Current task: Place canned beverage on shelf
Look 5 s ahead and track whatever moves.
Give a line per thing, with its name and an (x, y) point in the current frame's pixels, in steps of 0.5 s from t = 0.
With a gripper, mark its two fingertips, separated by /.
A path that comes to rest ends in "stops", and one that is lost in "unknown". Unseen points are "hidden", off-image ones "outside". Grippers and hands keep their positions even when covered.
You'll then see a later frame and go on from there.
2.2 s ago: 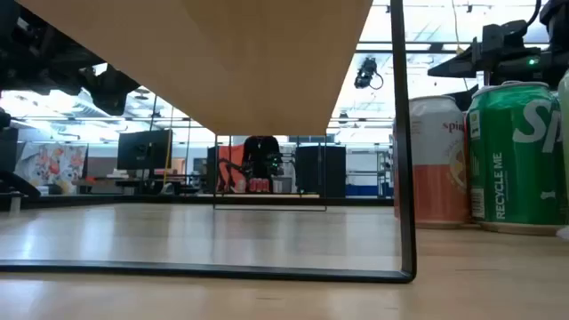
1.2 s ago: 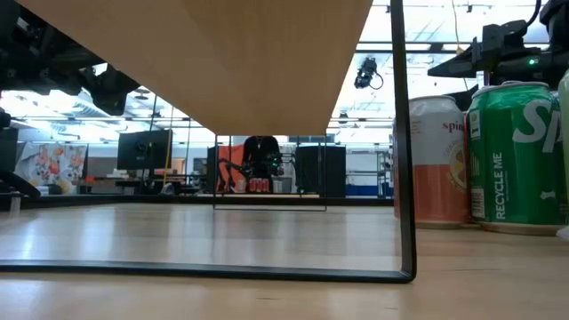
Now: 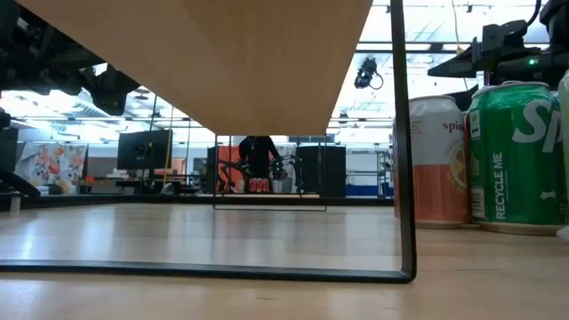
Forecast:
left gripper: (142, 84)/(119, 113) (140, 68)/(121, 98) (138, 57)/(123, 88) (137, 53)/(122, 85) (135, 47)/(120, 79) (155, 42)/(140, 72) (166, 40)/(151, 69) stops
right gripper: (428, 73)/(431, 99) (428, 73)/(431, 99) (428, 69)/(431, 99) (428, 60)/(430, 93) (428, 51)/(429, 84) (413, 78)/(419, 99) (419, 93)/(423, 108) (442, 97)/(439, 108) (465, 98)/(461, 103) (487, 91)/(482, 89) (513, 105)/(486, 101)

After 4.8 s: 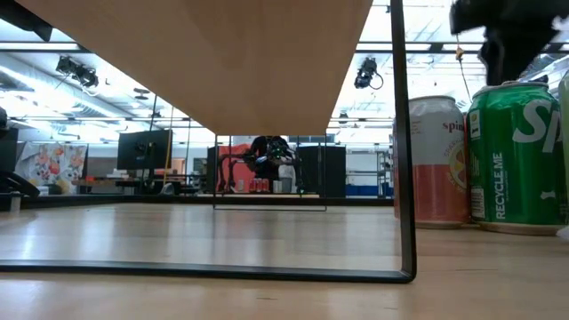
red soda can: hidden hidden hidden hidden hidden (452, 122) (431, 105) (397, 76) (377, 59) hidden hidden
right gripper: (505, 94)/(489, 92) (525, 120)/(482, 116) (502, 142)/(463, 140) (488, 158)/(456, 156) (479, 155)/(451, 155) (468, 126)/(443, 126) (442, 92)/(419, 93) (406, 64)/(387, 67) (369, 41)/(353, 46) (330, 24)/(319, 31) (302, 13)/(293, 22)

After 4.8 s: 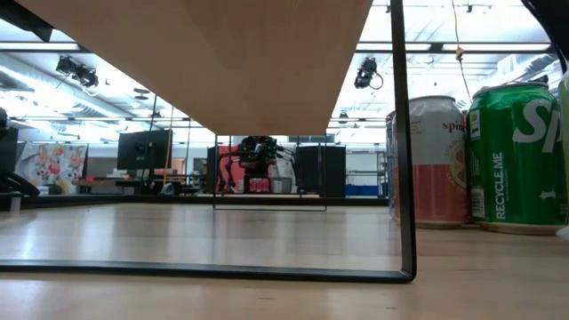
right gripper: (307, 13)/(298, 22) (294, 13)/(286, 22) (281, 13)/(274, 22) (274, 16)/(267, 25) (271, 20)/(264, 29) (273, 21)/(262, 30) (275, 21)/(259, 31) (282, 15)/(264, 25) (293, 8)/(276, 19) (330, 7)/(316, 18) (372, 25)/(371, 18)

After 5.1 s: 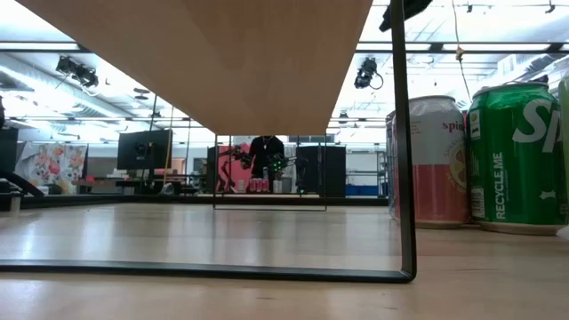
left gripper: outside (160, 52)/(147, 78) (165, 61)/(152, 88) (174, 76)/(162, 101) (178, 80)/(167, 105) (182, 84)/(172, 108) (169, 59)/(157, 84) (156, 33)/(143, 59) (153, 28)/(140, 55) stops
right gripper: (380, 29)/(383, 18) (371, 40)/(370, 30) (368, 40)/(362, 33) (362, 42)/(356, 38) (362, 42)/(356, 39) (363, 43)/(357, 39) (361, 42)/(358, 49) (360, 42)/(360, 58) (381, 91)/(369, 94) (406, 119)/(388, 121) (408, 123)/(392, 125)

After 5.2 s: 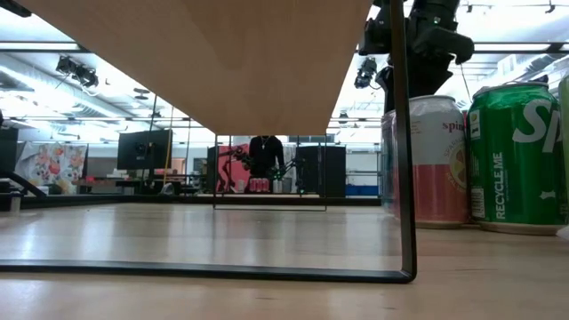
slim blue and silver can: (400, 161) (376, 103) (353, 62) hidden hidden hidden hidden hidden hidden hidden hidden
right gripper: (407, 123)/(393, 124) (380, 68)/(372, 68) (358, 29)/(353, 31) (326, 14)/(321, 18) (298, 8)/(292, 13) (284, 8)/(278, 14) (278, 10)/(273, 15) stops

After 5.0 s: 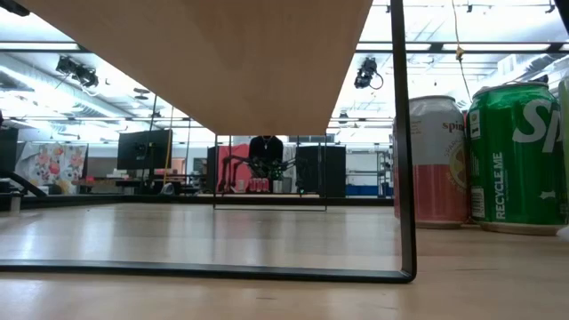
right gripper: (277, 11)/(272, 16) (277, 11)/(272, 16) (280, 11)/(269, 18) (283, 11)/(268, 19) (290, 11)/(272, 20) (302, 13)/(285, 22) (316, 18)/(300, 27) (333, 40)/(320, 47) (349, 71)/(338, 73) (381, 79)/(360, 88) (412, 86)/(382, 103)

